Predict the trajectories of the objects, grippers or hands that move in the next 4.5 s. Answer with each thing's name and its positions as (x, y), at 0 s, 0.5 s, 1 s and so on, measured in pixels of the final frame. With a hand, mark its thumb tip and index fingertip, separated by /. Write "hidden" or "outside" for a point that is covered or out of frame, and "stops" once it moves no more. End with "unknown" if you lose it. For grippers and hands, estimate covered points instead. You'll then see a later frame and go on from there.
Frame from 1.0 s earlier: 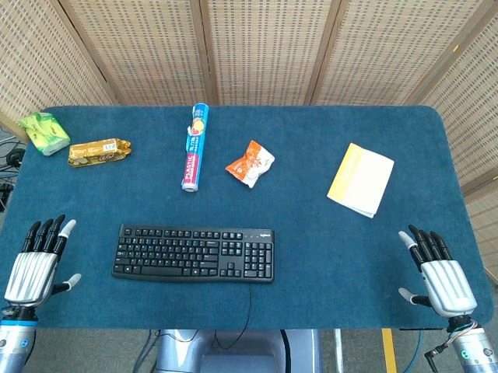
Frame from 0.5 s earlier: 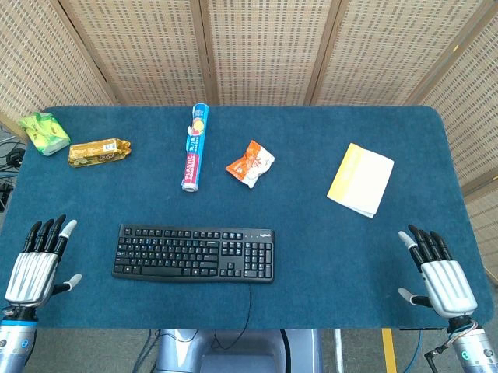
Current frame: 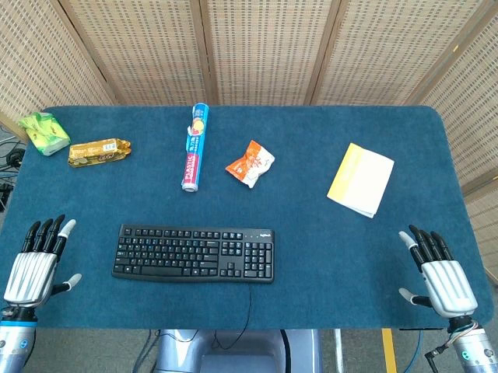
left robot hand: (79, 276)/(74, 221) (88, 263)/(88, 216) (104, 262)/(124, 234) (113, 261)/(131, 240) (119, 260)/(136, 241) (123, 259)/(138, 241) (125, 259)/(140, 242) (126, 257)/(141, 239) (128, 253)/(143, 230) (112, 255)/(119, 210)

